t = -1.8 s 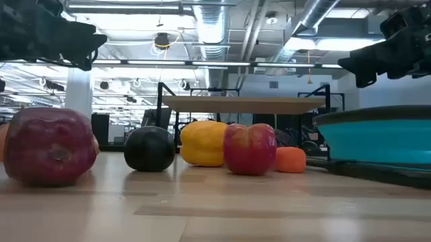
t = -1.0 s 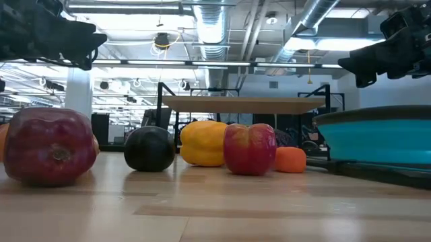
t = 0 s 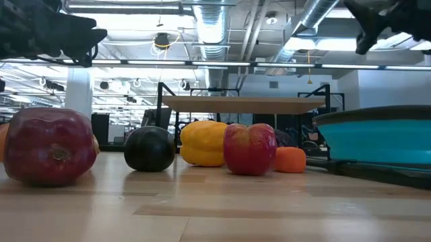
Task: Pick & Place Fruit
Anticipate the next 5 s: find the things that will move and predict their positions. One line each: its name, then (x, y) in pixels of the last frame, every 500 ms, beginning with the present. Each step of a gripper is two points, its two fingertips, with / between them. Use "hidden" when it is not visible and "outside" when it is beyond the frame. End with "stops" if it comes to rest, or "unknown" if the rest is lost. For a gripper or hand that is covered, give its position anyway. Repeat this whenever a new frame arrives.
blue collapsible bowl: (399, 136) (399, 136) (398, 134) (397, 132) (388, 126) (348, 110) (309, 93) (277, 80) stops
red and yellow apple: (250, 149) (250, 149) (250, 149) (250, 149) (244, 149) (216, 148) (189, 147) (167, 147) stops
small orange tangerine: (289, 160) (289, 160) (289, 160) (289, 160) (286, 160) (273, 160) (259, 160) (249, 161) stops
purple cabbage: (276, 145) (276, 145) (276, 145) (276, 145) (275, 145) (267, 145) (259, 145) (253, 145) stops
black and chrome utensil: (370, 172) (370, 172) (370, 172) (370, 172) (369, 172) (362, 175) (355, 177) (349, 178) stops
robot's left gripper: (106, 33)/(96, 24) (106, 31)/(96, 22) (111, 38)/(101, 30) (115, 44)/(105, 37) (115, 44)/(106, 36) (115, 42)/(106, 34) (115, 40)/(106, 32) (115, 39)/(106, 31) (115, 39)/(106, 29) (115, 37)/(106, 25) (115, 33)/(106, 22)
robot's right gripper: outside (336, 43)/(328, 55) (331, 102)/(306, 108) (328, 133)/(307, 135) (326, 120)/(324, 121) (260, 53)/(260, 53) (288, 71)/(289, 71) (302, 78)/(304, 79) (311, 65)/(317, 68) (310, 11)/(311, 20) (283, 76)/(284, 82)

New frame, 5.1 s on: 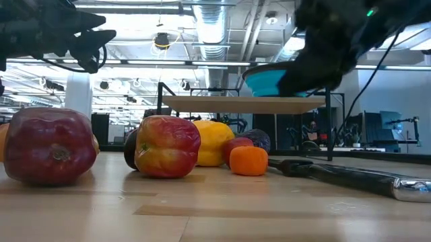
purple cabbage: (253, 145) (253, 145) (242, 100) (230, 65) (213, 71) (214, 58) (260, 13) (253, 3) (269, 56) hidden hidden
small red pomegranate: (238, 153) (238, 153) (229, 153) (223, 153) stops
robot's left gripper: (116, 34)/(106, 22) (119, 45)/(110, 34) (120, 36)/(111, 26) (165, 43)/(154, 35) (220, 49)/(180, 33) (224, 52)/(190, 35) (185, 65)/(163, 51) (182, 69)/(163, 53) (183, 65)/(165, 49) stops
robot's right gripper: (274, 92)/(277, 99) (253, 142)/(258, 142) (245, 148)/(248, 150) (230, 51)/(227, 83) (206, 63)/(204, 96) (200, 61)/(201, 93) (258, 9)/(259, 29) (250, 10)/(258, 12) (265, 62)/(274, 62) (265, 89)/(275, 89) (264, 90)/(278, 90)

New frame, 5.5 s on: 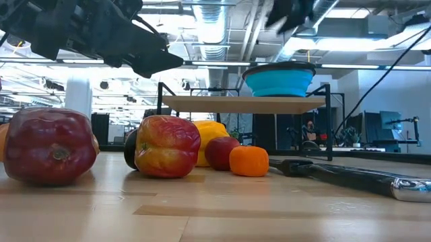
yellow bell pepper: (205, 143) (205, 143) (200, 143) (179, 142) hidden hidden hidden hidden hidden (210, 140) (217, 141)
robot's left gripper: (183, 62)/(166, 45) (196, 68)/(187, 53) (217, 124)/(221, 123) (193, 125)/(197, 122) (168, 136)/(185, 129) (161, 143)/(178, 137) (184, 131)/(187, 126) (162, 117)/(175, 105) (142, 145)/(165, 133) (167, 147)/(182, 139) (190, 131)/(197, 131)
robot's right gripper: (265, 25)/(276, 32) (298, 21)/(305, 40) (297, 102)/(315, 112) (297, 90)/(317, 107) (285, 87)/(307, 102) (283, 84)/(305, 100) (281, 84)/(303, 100) stops

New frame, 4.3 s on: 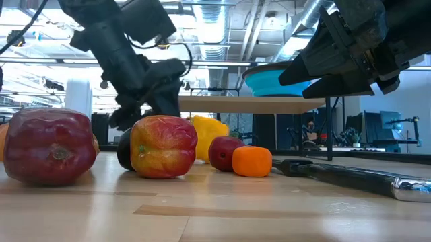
yellow bell pepper: (207, 139) (214, 141) (217, 141) (222, 135) (225, 113) (224, 84) (222, 54) (285, 49) (323, 46) hidden hidden
robot's left gripper: (163, 148)/(185, 135) (182, 135)/(188, 137) (199, 131)/(207, 132) (219, 141)/(223, 144) (229, 78)/(221, 65) (227, 66)/(214, 50) (227, 67)/(214, 52) (228, 74)/(215, 53) (218, 82)/(208, 70) (190, 48)/(182, 33) (184, 55)/(180, 42)
robot's right gripper: (281, 82)/(303, 96) (281, 83)/(303, 97) (276, 83)/(299, 98) (276, 82)/(299, 98) (273, 57)/(278, 72) (242, 51)/(252, 66) (216, 38)/(227, 57) (250, 67)/(257, 82) outside/(275, 23) (260, 38)/(274, 43) (256, 76)/(271, 78)

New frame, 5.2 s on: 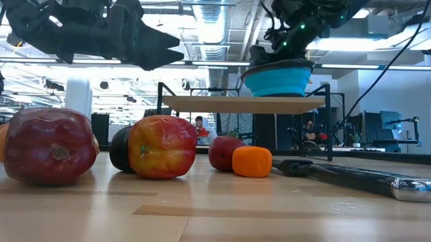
small orange tangerine: (252, 161) (252, 161) (252, 161) (252, 161) (259, 159) (264, 160) (265, 162) (265, 162) (267, 162) stops
small red pomegranate: (227, 154) (227, 154) (227, 154) (227, 154) (225, 153) (209, 132) (194, 101) (193, 93) (190, 92) (186, 92) (189, 95)
robot's left gripper: (184, 55)/(180, 42) (184, 55)/(180, 41) (181, 74)/(175, 60) (175, 84)/(169, 69) (170, 87)/(161, 70) (167, 102)/(161, 82) (190, 106)/(189, 74) (202, 100)/(201, 76) (199, 97)/(196, 82) (197, 88)/(185, 89) (201, 87)/(191, 97)
robot's right gripper: (255, 78)/(270, 81) (253, 69)/(272, 71) (244, 29)/(256, 36) (232, 82)/(238, 104) (218, 147)/(236, 155) (207, 147)/(218, 148) (188, 108)/(197, 106) (191, 108)/(201, 104) (188, 116)/(199, 114) (212, 144)/(227, 148) (195, 87)/(220, 112)

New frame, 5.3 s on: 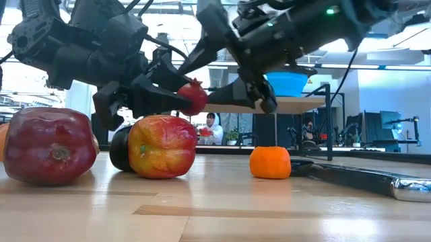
small red pomegranate: (191, 98) (192, 99) (196, 108) (200, 118) (251, 67) (276, 30) (289, 66) hidden hidden hidden hidden
robot's left gripper: (201, 90)/(193, 104) (201, 91)/(195, 105) (201, 91)/(195, 105) (202, 92)/(195, 104) (202, 93)/(195, 104) (201, 95)/(196, 101) (201, 96)/(196, 101) (201, 96)/(196, 101) (197, 105)/(189, 107) (192, 105)/(175, 102) (207, 88)/(198, 68)
robot's right gripper: (178, 74)/(202, 100) (176, 85)/(202, 106) (176, 93)/(196, 110) (183, 113)/(198, 124) (240, 47)/(250, 64) (273, 39)/(283, 46) (279, 73)/(290, 78) (278, 68)/(291, 75) (269, 30)/(280, 41) (320, 82)/(324, 97) (275, 156)/(277, 146)

